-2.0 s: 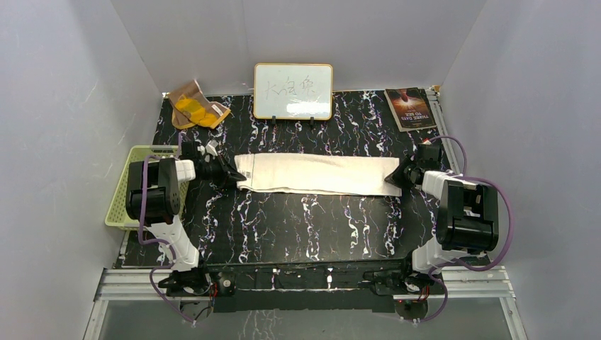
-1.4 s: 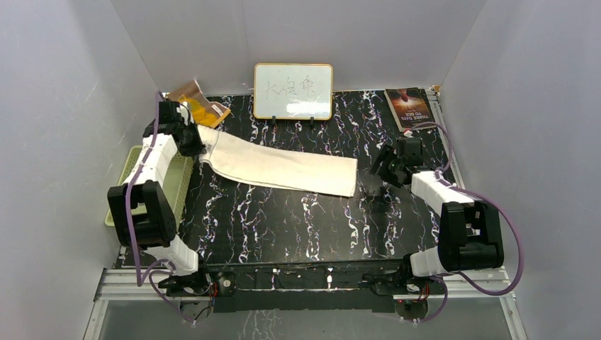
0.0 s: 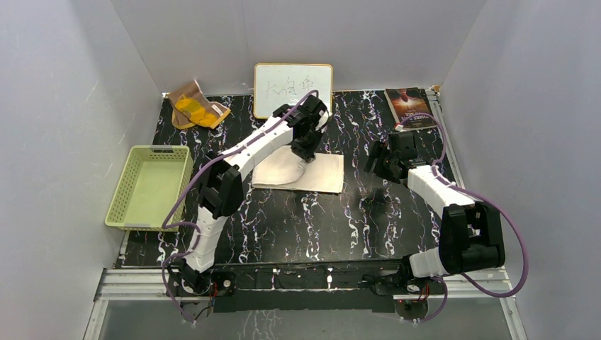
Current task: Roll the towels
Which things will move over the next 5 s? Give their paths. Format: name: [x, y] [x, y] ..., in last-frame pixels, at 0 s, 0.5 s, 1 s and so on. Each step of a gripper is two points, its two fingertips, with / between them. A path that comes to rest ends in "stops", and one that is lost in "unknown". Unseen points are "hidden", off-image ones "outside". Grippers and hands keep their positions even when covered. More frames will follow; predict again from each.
robot's left gripper: [308, 161]/[309, 161] [313, 166]/[314, 167] [319, 168]/[320, 168] [313, 159]/[330, 168] [272, 147]/[276, 147] [273, 171]/[278, 170] [294, 196]/[300, 195] [299, 178]/[313, 176] [249, 161]/[264, 156] [251, 179]/[265, 172] [251, 183]/[265, 176]
robot's right gripper: [364, 169]/[382, 175] [364, 168]/[382, 175] [364, 168]/[382, 175] [355, 166]/[374, 171] [310, 159]/[312, 159] [328, 170]/[330, 170] [312, 150]/[316, 150] [293, 149]/[308, 147] [299, 193]/[317, 173] [297, 216]/[302, 192] [293, 213]/[294, 205]

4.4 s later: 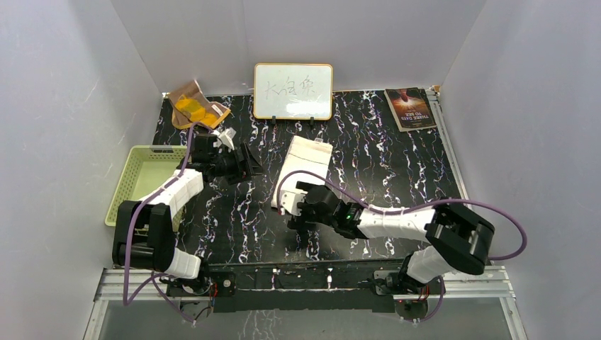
robot's left gripper: [251, 177]/[265, 171] [252, 182]/[265, 176] [249, 184]/[263, 178] [252, 184]/[263, 180] [261, 182]/[263, 182] [277, 191]/[278, 191] stops
robot's right gripper: [298, 215]/[303, 191] [293, 214]/[294, 203] [287, 212]/[288, 210] [289, 202]/[290, 201] [285, 193]/[285, 193] [289, 198]/[290, 198] [291, 199]/[291, 199] [291, 184]/[295, 183] [289, 209]/[290, 209] [309, 208]/[309, 208] [280, 199]/[288, 187]

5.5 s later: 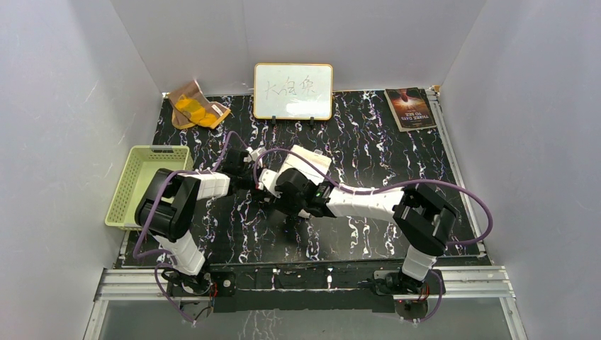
robot's left gripper: [281, 196]/[282, 195] [281, 196]/[282, 195] [281, 196]/[282, 196] [267, 190]/[273, 188] [249, 173]/[259, 169] [254, 176]/[264, 172] [260, 174]/[269, 170] [281, 182]/[288, 178] stops
robot's right gripper: [287, 204]/[293, 191] [288, 216]/[292, 205] [289, 208]/[291, 203] [287, 206]/[288, 204] [283, 212]/[284, 211] [284, 202]/[285, 202] [288, 195]/[289, 196] [291, 196]/[292, 197] [292, 195]/[294, 196] [288, 178]/[304, 170] [283, 207]/[294, 191]

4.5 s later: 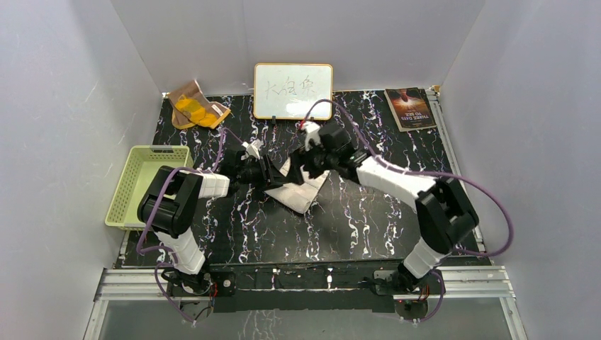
robot's left gripper: [283, 185]/[289, 181] [283, 185]/[288, 182] [284, 187]/[285, 187] [268, 177]/[271, 176] [254, 166]/[259, 164] [265, 173]/[269, 171] [285, 175]/[289, 173] stops
robot's right gripper: [286, 180]/[302, 170] [283, 208]/[294, 192] [287, 208]/[293, 197] [289, 202]/[292, 198] [289, 197]/[292, 195] [291, 191]/[293, 192] [295, 190]/[297, 193] [293, 187]/[299, 192] [305, 174]/[320, 169] [292, 195]/[302, 181] [298, 191]/[301, 187]

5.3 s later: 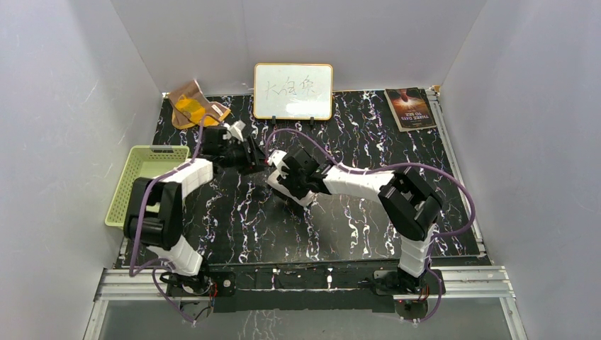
white towel: [292, 187] [276, 188] [277, 186] [277, 186] [278, 185] [278, 185] [278, 184] [276, 181] [278, 180] [281, 179] [276, 174]
robot's left gripper: [265, 168]/[274, 163] [259, 176]/[267, 171] [259, 174]/[269, 169] [270, 176]/[276, 169] [270, 177]/[277, 171] [270, 177]/[277, 171] [270, 176]/[277, 170] [240, 159]/[251, 150] [264, 181]/[275, 171] [274, 179]/[284, 170] [275, 176]/[279, 173]
robot's right gripper: [292, 194]/[294, 191] [280, 190]/[281, 189] [282, 188]/[284, 189] [278, 186]/[283, 187] [286, 172]/[298, 164] [275, 200]/[283, 185] [279, 196]/[285, 185] [280, 187]/[284, 182] [279, 183]/[282, 182] stops

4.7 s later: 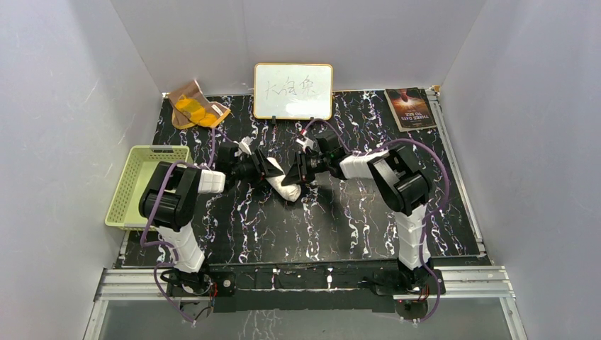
white towel: [282, 179] [273, 171] [224, 161] [176, 159] [160, 160] [161, 164] [162, 167] [162, 167] [162, 167] [162, 167] hidden
yellow and brown towel: [197, 107] [197, 107] [197, 107] [197, 107] [197, 107] [197, 107] [197, 107] [197, 107] [197, 108] [202, 105] [208, 101]
robot's left gripper: [275, 178]/[282, 172] [268, 167]/[272, 164] [175, 138]/[177, 132] [154, 157]/[156, 151] [151, 162]/[155, 152] [155, 171]/[161, 153] [159, 170]/[168, 147] [173, 105]/[194, 89] [197, 120]/[217, 112] [212, 121]/[213, 120] [211, 35]/[212, 35]
robot's right gripper: [282, 184]/[284, 185] [284, 172]/[292, 175] [307, 150]/[313, 152] [309, 159]/[316, 160] [310, 162]/[316, 162] [311, 163]/[317, 163] [310, 163]/[317, 163] [305, 165]/[314, 164] [305, 167]/[316, 166] [302, 165]/[314, 163] [309, 144]/[330, 141]

